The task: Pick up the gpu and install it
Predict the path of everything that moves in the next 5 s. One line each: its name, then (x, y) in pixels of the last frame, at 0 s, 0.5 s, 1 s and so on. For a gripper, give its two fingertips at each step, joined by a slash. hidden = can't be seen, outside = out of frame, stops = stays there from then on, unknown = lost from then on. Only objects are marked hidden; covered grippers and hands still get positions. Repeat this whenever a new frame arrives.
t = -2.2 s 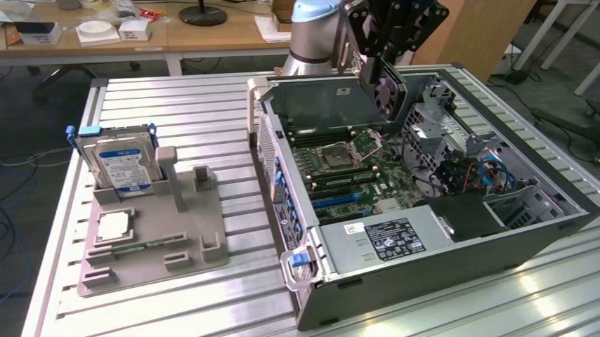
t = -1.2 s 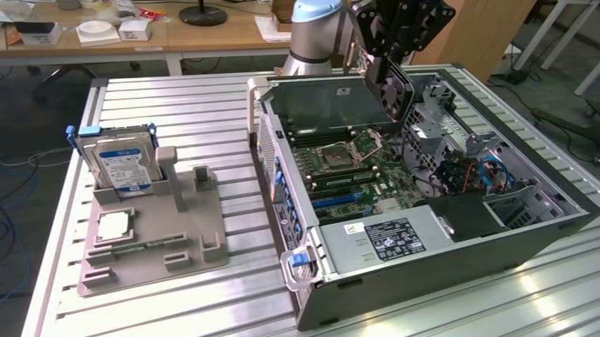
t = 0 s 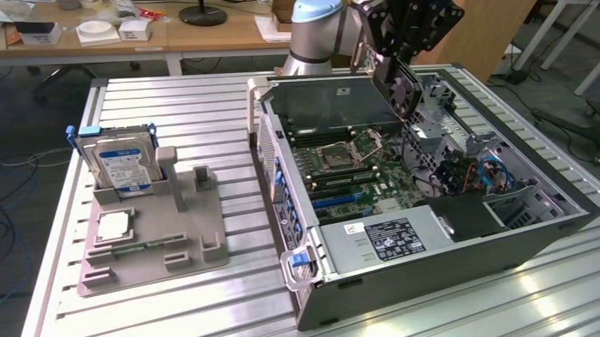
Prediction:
graphics card with black fan: (391, 81) (394, 80) (398, 80) (401, 80) (404, 79) (407, 79) stops
gripper: (394, 80)/(383, 81) (397, 80)/(386, 81) (400, 80)/(389, 81) (403, 80)/(392, 81) (407, 79)/(397, 80) (411, 79)/(401, 80) stops

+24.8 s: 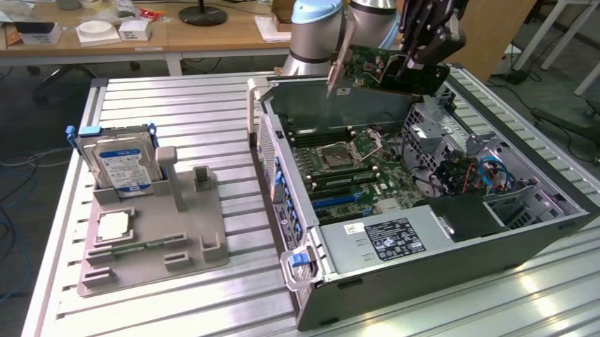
graphics card with black fan: (392, 70) (391, 71) (391, 71) (391, 73) (394, 75) (396, 79) (398, 82) (398, 86) (398, 89) stops
gripper: (398, 73)/(402, 81) (397, 74)/(401, 81) (396, 74)/(401, 82) (397, 75)/(402, 82) (400, 77)/(405, 84) (400, 80)/(406, 87) (402, 83)/(407, 90) (403, 86)/(409, 93) (403, 88)/(409, 96) stops

